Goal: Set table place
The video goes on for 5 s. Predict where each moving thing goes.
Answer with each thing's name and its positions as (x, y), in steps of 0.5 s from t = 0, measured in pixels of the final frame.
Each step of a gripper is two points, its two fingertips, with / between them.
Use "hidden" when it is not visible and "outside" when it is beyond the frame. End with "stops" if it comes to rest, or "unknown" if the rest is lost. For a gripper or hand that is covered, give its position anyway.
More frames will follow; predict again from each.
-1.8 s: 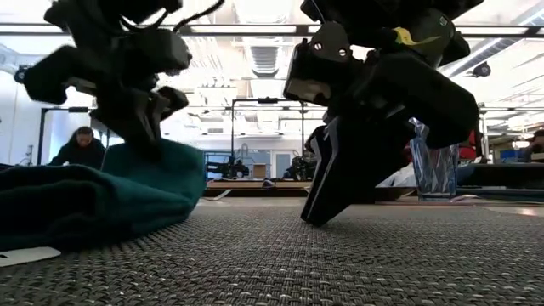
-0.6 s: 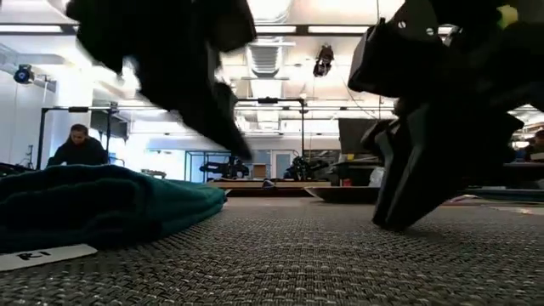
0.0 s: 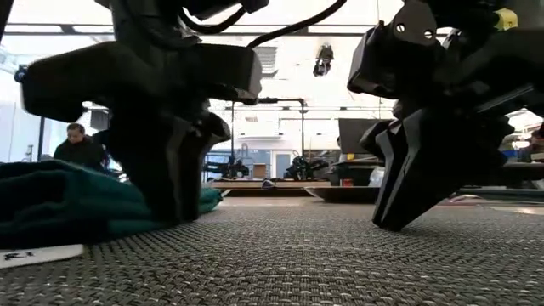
teal cloth napkin: (89, 205) (76, 207) (75, 208) (73, 208) (68, 208) stops
gray woven placemat: (292, 251) (280, 251) (277, 251) (277, 251) (277, 251) (280, 251) stops
left gripper: (170, 224)/(190, 221) (124, 226)/(148, 222) (184, 176)/(196, 173) (182, 213)/(194, 208) (171, 194)/(180, 192) (150, 126)/(157, 122) (119, 119)/(130, 115) (89, 117)/(98, 115) (44, 196)/(61, 193) (79, 173)/(93, 170) (155, 109)/(162, 106)
right gripper: (375, 224)/(394, 230) (375, 224)/(395, 230) (375, 224)/(394, 230) (374, 224)/(394, 230) (372, 222)/(391, 229) (445, 156)/(461, 162) (439, 209)/(456, 215) (427, 201)/(443, 206) (426, 218)/(439, 224) (411, 203)/(424, 208) (382, 165)/(392, 169)

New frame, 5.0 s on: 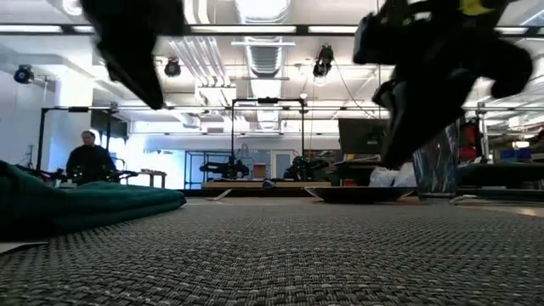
metal fork: (207, 197) (207, 197) (203, 189) (194, 168) (176, 144) (95, 92) (85, 171) (88, 181) (89, 184) stops
left gripper: (155, 109)/(162, 106) (181, 160)/(187, 159) (195, 184)/(199, 183) (188, 167)/(193, 166) (172, 146)/(179, 144) (99, 98)/(109, 94) (99, 177)/(108, 173) (84, 182)/(110, 181) (87, 182)/(120, 180) (94, 187)/(120, 184) (95, 194)/(111, 193)
right gripper: (382, 165)/(392, 169) (367, 187)/(376, 191) (359, 200)/(367, 205) (359, 199)/(368, 204) (358, 199)/(367, 204) (348, 198)/(358, 203) stops

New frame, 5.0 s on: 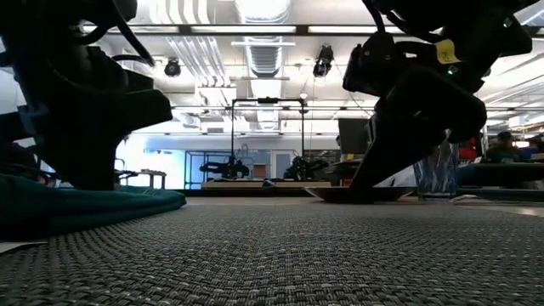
dark round plate: (360, 194) (360, 194) (360, 194) (360, 194) (360, 194) (360, 194) (360, 194) (359, 194) (339, 179) (318, 163) (306, 166)
left gripper: (95, 194)/(111, 193) (90, 188)/(109, 187) (84, 181)/(107, 180) (79, 175)/(105, 174) (133, 167)/(149, 166) (187, 159)/(193, 157) (183, 143)/(189, 140) (185, 141)/(191, 139) (175, 143)/(181, 140) (165, 144)/(171, 142) (156, 137)/(162, 135)
right gripper: (347, 198)/(356, 203) (348, 198)/(357, 203) (349, 198)/(358, 203) (349, 198)/(359, 203) (353, 177)/(362, 181) (357, 156)/(366, 160) (358, 182)/(365, 200) (360, 188)/(364, 198) (340, 162)/(345, 172) (321, 136)/(327, 146) (308, 136)/(316, 148)

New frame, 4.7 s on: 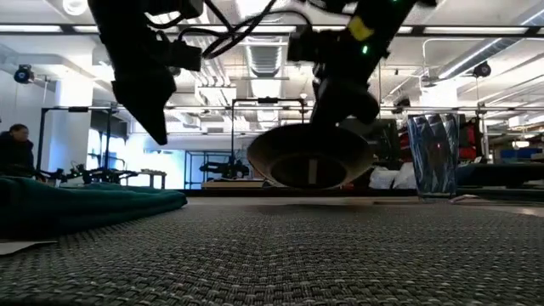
gray woven placemat: (285, 251) (282, 251) (278, 251) (275, 251) (273, 251) stops
dark round plate: (310, 157) (303, 173) (296, 188) (289, 203) (282, 203) (276, 203) (271, 203) stops
metal fork: (94, 187) (88, 187) (83, 188) (78, 188) (75, 188) (72, 189) stops
iridescent spoon: (493, 201) (493, 201) (493, 201) (493, 201) (493, 201) (493, 201) (493, 201) (493, 201) (493, 201) (488, 201) (479, 182)
left gripper: (161, 144)/(167, 143) (152, 131)/(158, 129) (144, 118)/(150, 116) (136, 105)/(142, 102) (128, 144)/(135, 141) (120, 182)/(128, 179) (134, 177)/(142, 174) (168, 133)/(175, 129) (168, 136)/(174, 132) stops
right gripper: (313, 126)/(320, 135) (304, 143)/(314, 156) (296, 160)/(308, 178) (287, 177)/(302, 199) (344, 194)/(363, 211) (400, 211)/(423, 222) (431, 179)/(450, 184) (452, 135)/(459, 137) (476, 177)/(487, 182) (466, 195)/(474, 197) (455, 179)/(462, 181)

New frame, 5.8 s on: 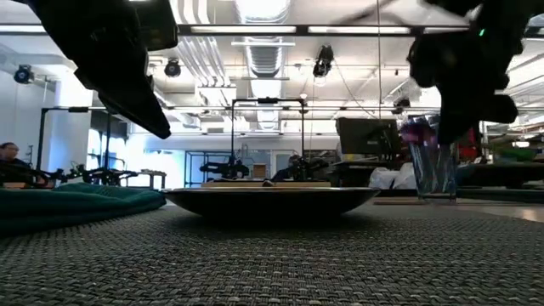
teal cloth napkin: (61, 208) (61, 208) (62, 208) (64, 208) (65, 208) (73, 207) stops
gray woven placemat: (269, 251) (269, 251) (271, 251) (273, 251) (276, 251) (286, 251) (286, 251) (286, 251) (286, 251) (286, 251) (277, 251)
dark round plate: (269, 203) (269, 203) (273, 203) (278, 203) (283, 203) (306, 203) (306, 203) (306, 203) (306, 203) (306, 203) (289, 203)
metal fork: (70, 189) (70, 189) (72, 188) (76, 188) (79, 188) (97, 188) (97, 188) (97, 188) (97, 188) (97, 188) (87, 188)
iridescent spoon: (463, 144) (465, 187) (471, 200) (477, 205) (483, 211) (493, 211) (493, 211) (493, 211) (493, 211) (493, 211) (487, 213)
left gripper: (164, 139)/(170, 134) (166, 137)/(173, 132) (166, 136)/(173, 132) (166, 135)/(173, 131) (166, 135)/(173, 131) (165, 137)/(172, 132) (164, 139)/(171, 134) (167, 144)/(174, 139) (174, 154)/(181, 149) (175, 193)/(188, 187) (153, 224)/(171, 217)
right gripper: (439, 142)/(446, 145) (427, 181)/(436, 186) (430, 191)/(443, 198) (437, 194)/(455, 204) (444, 197)/(466, 210) (488, 198)/(512, 209) (539, 203)/(542, 209) (513, 188)/(518, 194) (447, 149)/(454, 155) (408, 126)/(415, 131) (410, 117)/(417, 122)

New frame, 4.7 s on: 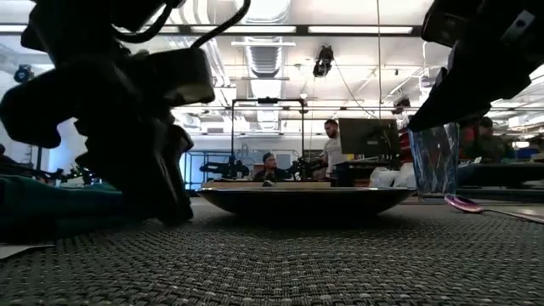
gray woven placemat: (286, 251) (272, 251) stops
dark round plate: (306, 203) (278, 202) stops
metal fork: (97, 188) (80, 188) stops
iridescent spoon: (493, 211) (483, 214) stops
table knife: (427, 203) (427, 203) (427, 203) (427, 203) (420, 203) (403, 203) (376, 202) (376, 202) (376, 202) (376, 202) hidden
left gripper: (173, 225)/(190, 219) (139, 223)/(158, 215) (148, 208)/(166, 204) (150, 208)/(167, 204) (183, 131)/(194, 126) (230, 114)/(237, 110) (289, 162)/(298, 157) (294, 198)/(303, 197) (252, 196)/(259, 195) (282, 185)/(288, 183) (261, 190)/(267, 188)
right gripper: (407, 127)/(415, 132) (412, 110)/(419, 116) (480, 105)/(497, 106) (461, 179)/(470, 183) (438, 192)/(449, 196) (416, 193)/(427, 197) (395, 182)/(405, 185) (397, 184)/(406, 187) (392, 176)/(400, 179) (387, 201)/(394, 203) (354, 198)/(362, 201)

